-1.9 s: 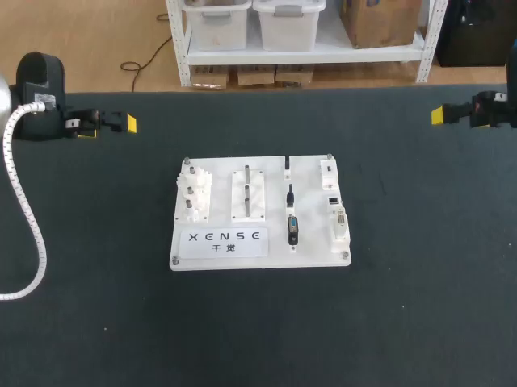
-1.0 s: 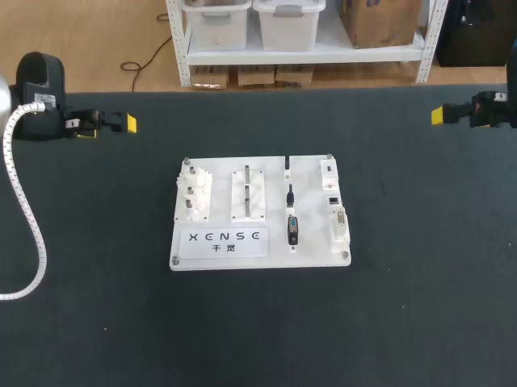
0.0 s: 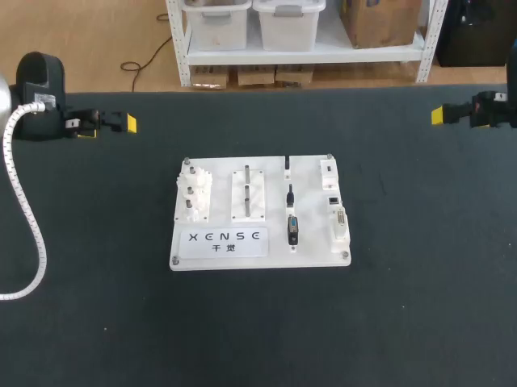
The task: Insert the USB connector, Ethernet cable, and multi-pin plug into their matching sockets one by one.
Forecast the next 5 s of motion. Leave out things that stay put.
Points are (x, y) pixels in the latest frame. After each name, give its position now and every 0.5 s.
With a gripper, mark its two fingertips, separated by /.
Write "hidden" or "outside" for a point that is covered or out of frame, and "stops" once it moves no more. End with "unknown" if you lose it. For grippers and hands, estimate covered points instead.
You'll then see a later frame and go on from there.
robot's right gripper: (435, 120)/(470, 122) (434, 119)/(469, 121) (346, 95)/(388, 97) (285, 127)/(331, 125) (273, 154)/(319, 152) (275, 152)/(321, 152) (274, 158)/(319, 160) (275, 163)/(312, 162) (285, 167)/(300, 166) (288, 164)/(296, 164) (288, 163)/(293, 163)

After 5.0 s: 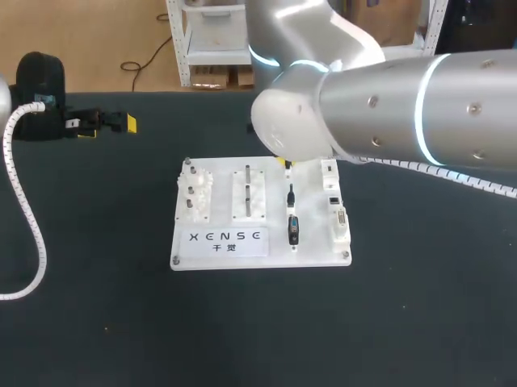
small black USB connector: (288, 163) hidden hidden (333, 152) (334, 159) (333, 160) (332, 161) (332, 163) (332, 164) hidden hidden
robot's right gripper: (288, 163)/(293, 163) (287, 157)/(292, 157) (307, 143)/(311, 143) (333, 152)/(337, 152) (335, 159)/(340, 159) (332, 160)/(336, 160) (331, 161)/(335, 161) (331, 163)/(336, 163) (331, 165)/(336, 166) (299, 160)/(332, 161) (277, 190)/(326, 190)

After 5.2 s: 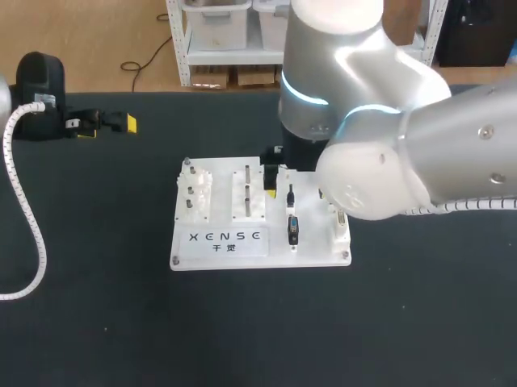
black Ethernet plug: (290, 197) (290, 197) (290, 197) (290, 197) (291, 197) (295, 191) (314, 181) (334, 189) (337, 190) stops
robot's right gripper: (277, 195)/(323, 195) (284, 205)/(304, 203) (284, 199)/(302, 198) (287, 200)/(302, 199) (290, 201)/(297, 200) (290, 196)/(298, 195) (314, 186)/(322, 185) (333, 193)/(340, 193) (336, 194)/(343, 194) (337, 201)/(345, 200) (335, 200)/(342, 199)

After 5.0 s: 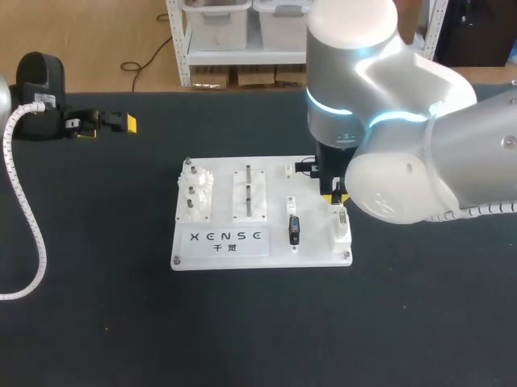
black multi-pin plug: (294, 230) (292, 230) (292, 230) (292, 230) (292, 230) (292, 230) (292, 230) (294, 230) (292, 227) (309, 206) (338, 202)
robot's right gripper: (335, 200)/(342, 199) (309, 181)/(346, 179) (279, 202)/(330, 198) (267, 219)/(318, 216) (269, 218)/(320, 215) (275, 227)/(326, 225) (288, 231)/(309, 230) (292, 232)/(303, 232) (290, 229)/(299, 229) (304, 208)/(313, 208) (338, 203)/(348, 204)

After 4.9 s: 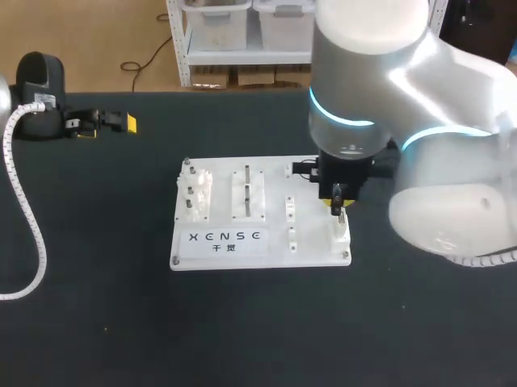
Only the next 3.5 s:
black multi-pin plug: (336, 201) (345, 207) (344, 209) stops
robot's right gripper: (334, 202)/(344, 203) (343, 209)/(353, 210) (341, 211)/(351, 211) (342, 212)/(351, 213) (342, 212)/(352, 212) (341, 212)/(350, 212) stops

